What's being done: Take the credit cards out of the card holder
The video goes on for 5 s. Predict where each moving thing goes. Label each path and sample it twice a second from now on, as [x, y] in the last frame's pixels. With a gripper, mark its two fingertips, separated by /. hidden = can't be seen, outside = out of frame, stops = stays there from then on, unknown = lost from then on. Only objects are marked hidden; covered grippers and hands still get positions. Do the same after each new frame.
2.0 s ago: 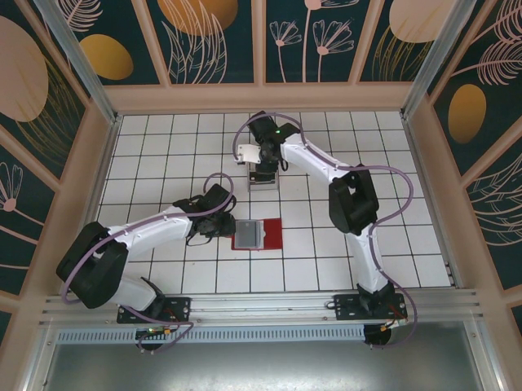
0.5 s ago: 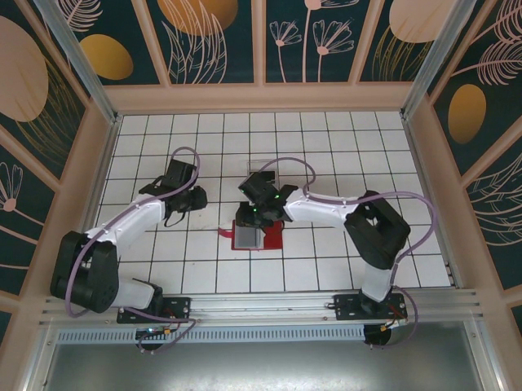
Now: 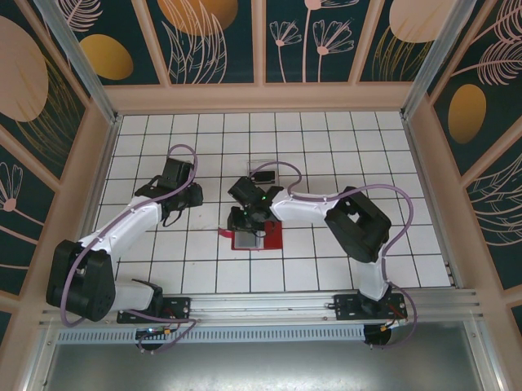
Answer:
robot's left gripper: [192, 191]/[199, 189] [192, 190]/[200, 189] [192, 191]/[200, 189] [192, 191]/[200, 190] [197, 194]/[204, 192] [198, 194]/[206, 193] [206, 197]/[214, 195] [233, 212]/[238, 211] [241, 230]/[244, 229] stops
robot's right gripper: [229, 226]/[236, 226] [230, 229]/[239, 229] [239, 229]/[250, 229] [248, 229]/[261, 227] [257, 228]/[262, 227] [250, 223]/[254, 223] [275, 226]/[281, 226] [265, 223]/[271, 223] [258, 225]/[262, 226] [250, 224]/[256, 225] [248, 226]/[254, 227]

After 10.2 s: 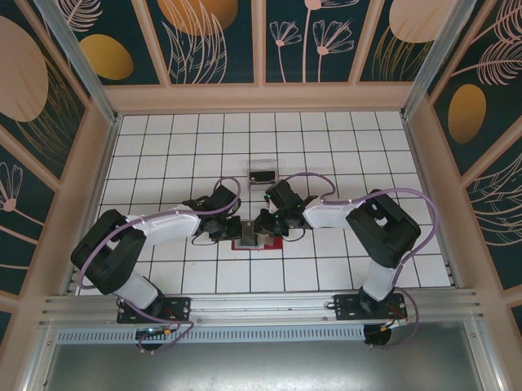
black credit card: [250, 233] [251, 234] [253, 234] [253, 234] [252, 234] [252, 234] [254, 233] [261, 229] [273, 219] [285, 200] [287, 189]
robot's right gripper: [253, 229]/[255, 229] [257, 228]/[259, 229] [262, 224]/[262, 224] [258, 227]/[262, 228] [256, 228]/[260, 229] [256, 228]/[259, 229] [257, 226]/[257, 226] [266, 222]/[266, 222] [273, 212]/[273, 212] [283, 189]/[283, 189] [277, 178]/[277, 178]

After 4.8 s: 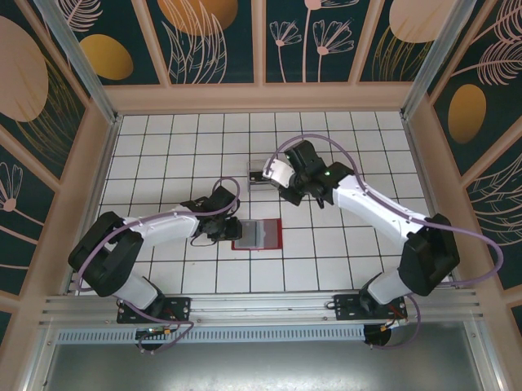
black credit card: [290, 195] [282, 180] [273, 173] [268, 173] [267, 175] [264, 176] stops
robot's left gripper: [236, 231]/[242, 230] [231, 231]/[237, 230] [230, 230]/[236, 230] [230, 230]/[236, 230] [228, 233]/[235, 232] [228, 233]/[235, 232] [227, 232]/[234, 231] [228, 218]/[235, 218] [231, 212]/[238, 211] [224, 204]/[230, 202] [220, 203]/[226, 201]
robot's right gripper: [280, 182]/[280, 181] [267, 171]/[267, 170] [261, 166]/[261, 165] [259, 171]/[259, 171] [257, 174]/[257, 173] [258, 169]/[258, 165] [259, 160]/[259, 154] [263, 162]/[266, 157] [250, 197]/[253, 195] [246, 208]/[250, 207] [238, 225]/[243, 226]

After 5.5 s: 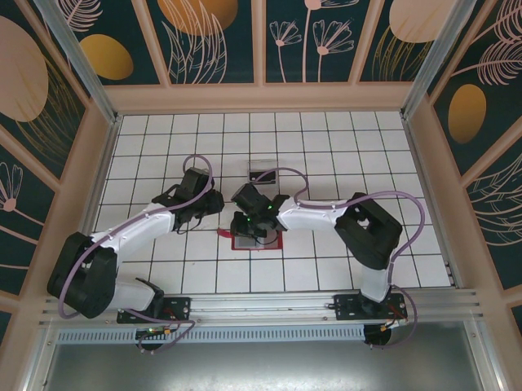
robot's left gripper: [217, 198]/[222, 197] [217, 199]/[222, 198] [225, 205]/[230, 204] [228, 203]/[234, 202] [230, 203]/[235, 202] [238, 210]/[242, 209] [241, 221]/[244, 221] [240, 228]/[244, 228] stops
robot's right gripper: [231, 230]/[236, 230] [233, 232]/[238, 233] [238, 231]/[245, 232] [249, 230]/[259, 230] [257, 229]/[267, 229] [267, 226]/[277, 226] [253, 224]/[259, 225] [248, 225]/[252, 226] stops

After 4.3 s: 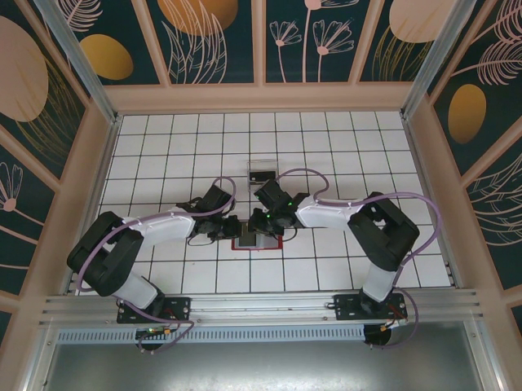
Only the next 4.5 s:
robot's right gripper: [248, 227]/[254, 228] [247, 227]/[252, 228] [246, 227]/[252, 229] [250, 227]/[255, 228] [253, 220]/[259, 222] [253, 224]/[258, 225] [253, 227]/[258, 227] [251, 227]/[254, 228] [253, 227]/[254, 228] [260, 226]/[261, 227]

